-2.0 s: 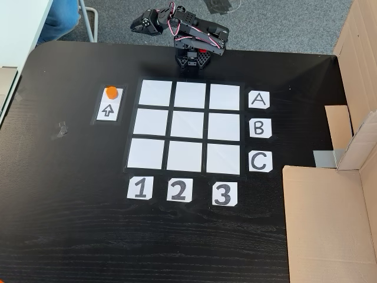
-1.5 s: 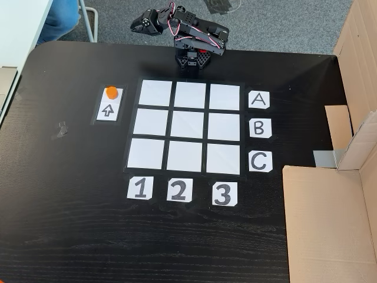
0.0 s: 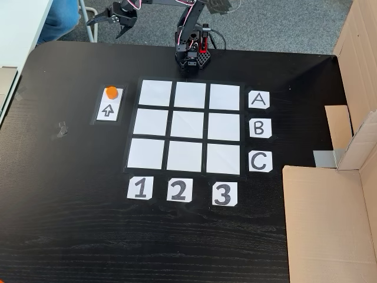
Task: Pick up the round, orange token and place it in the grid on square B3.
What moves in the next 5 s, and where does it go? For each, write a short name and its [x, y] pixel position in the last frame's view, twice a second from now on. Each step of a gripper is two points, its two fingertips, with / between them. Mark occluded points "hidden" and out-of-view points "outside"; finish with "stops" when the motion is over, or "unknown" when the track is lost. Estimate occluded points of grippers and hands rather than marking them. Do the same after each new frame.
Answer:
round orange token: [112, 93] [112, 93] [112, 93] [112, 93] [112, 93] [112, 93] [112, 92] [112, 92] [111, 91] [106, 79] [123, 72]
gripper: [115, 37]/[91, 31] [117, 51]/[92, 55] [115, 65]/[92, 73] [117, 75]/[93, 83] [120, 84]/[96, 92] [121, 90]/[97, 99] [120, 91]/[97, 99] [119, 88]/[97, 95] [117, 89]/[110, 91] [106, 77]/[99, 78] [119, 69]/[115, 71]

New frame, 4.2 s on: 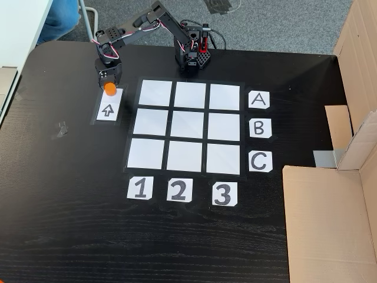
round orange token: [110, 89] [104, 72] [143, 76] [192, 87] [209, 103] [217, 116] [220, 122] stops
gripper: [115, 87]/[108, 88] [104, 69]/[98, 70] [141, 75]/[138, 77] [194, 84]/[194, 88] [206, 101]/[207, 106] [216, 113]/[217, 119] [219, 118]/[221, 123] [217, 114]/[221, 134] [198, 104]/[198, 116] [129, 61]/[128, 61] [126, 26]/[126, 26]

